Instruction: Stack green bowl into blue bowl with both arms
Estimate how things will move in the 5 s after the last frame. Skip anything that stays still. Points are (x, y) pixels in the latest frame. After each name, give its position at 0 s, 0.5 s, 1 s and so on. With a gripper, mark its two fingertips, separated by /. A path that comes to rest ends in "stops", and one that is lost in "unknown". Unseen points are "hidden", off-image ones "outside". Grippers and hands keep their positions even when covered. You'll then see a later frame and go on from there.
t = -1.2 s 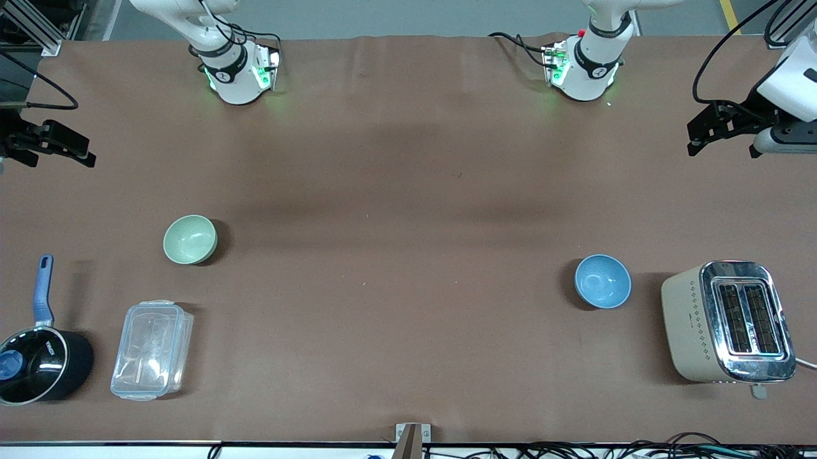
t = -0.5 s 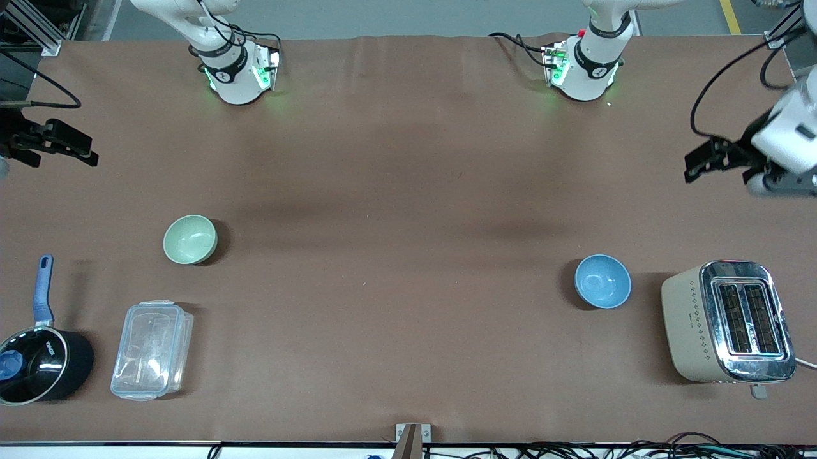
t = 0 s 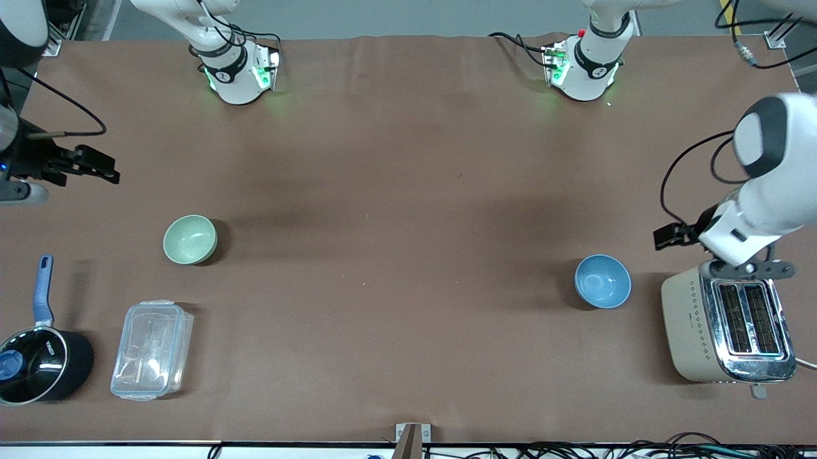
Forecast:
green bowl: (190, 240) (190, 240) (190, 240) (193, 237) (200, 229) (184, 209) (244, 197) (303, 201) (347, 209) (391, 217) (392, 225)
blue bowl: (603, 280) (603, 280) (598, 281) (547, 270) (426, 237) (390, 226) stops
robot's left gripper: (658, 248)/(702, 248) (619, 279)/(656, 280) (615, 279)/(629, 280) (583, 281)/(586, 281) (450, 238)/(452, 237) (407, 228)/(412, 227) (438, 270)/(470, 261) (601, 253)/(647, 240) (671, 197)/(722, 192) (669, 152)/(723, 149) (674, 149)/(728, 147)
robot's right gripper: (68, 182)/(117, 179) (114, 214)/(154, 213) (145, 224)/(180, 223) (168, 230)/(198, 229) (179, 233)/(186, 233) (158, 215)/(159, 215) (209, 194)/(211, 194) (334, 200)/(336, 200) (374, 206)/(376, 207) (372, 210)/(373, 211) (371, 214)/(374, 215)

